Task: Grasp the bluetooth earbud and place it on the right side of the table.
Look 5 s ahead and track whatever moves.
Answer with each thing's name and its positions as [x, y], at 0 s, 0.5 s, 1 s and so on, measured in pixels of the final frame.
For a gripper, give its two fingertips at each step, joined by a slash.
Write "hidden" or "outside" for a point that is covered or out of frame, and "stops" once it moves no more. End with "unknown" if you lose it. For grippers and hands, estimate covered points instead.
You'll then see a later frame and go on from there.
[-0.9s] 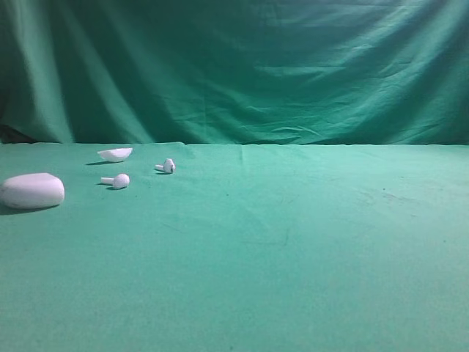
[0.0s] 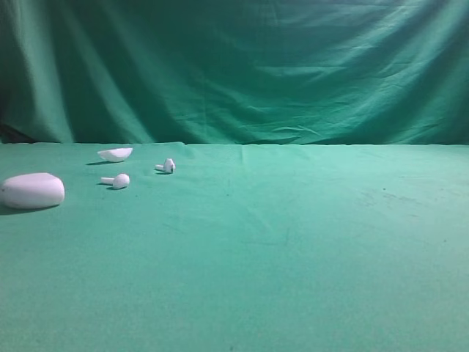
white bluetooth earbud: [166, 166] [166, 166] [166, 166] [166, 166] [166, 166] [166, 166] [171, 162] [226, 111] [282, 60] [322, 23] hidden
black two-finger gripper: outside outside outside [348, 35]/[360, 37] [200, 82]/[222, 84] [153, 149]/[190, 145] [155, 169]/[192, 164] [214, 116]/[242, 111] [273, 62]/[293, 58] [346, 49]/[358, 46] [457, 137]/[461, 135]

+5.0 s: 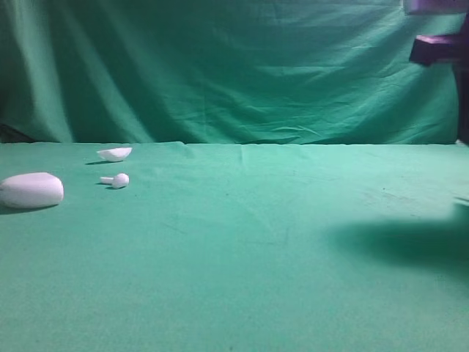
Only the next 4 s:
black two-finger gripper: [466, 144]/[468, 142] [453, 182]/[468, 180] outside outside outside outside outside outside outside

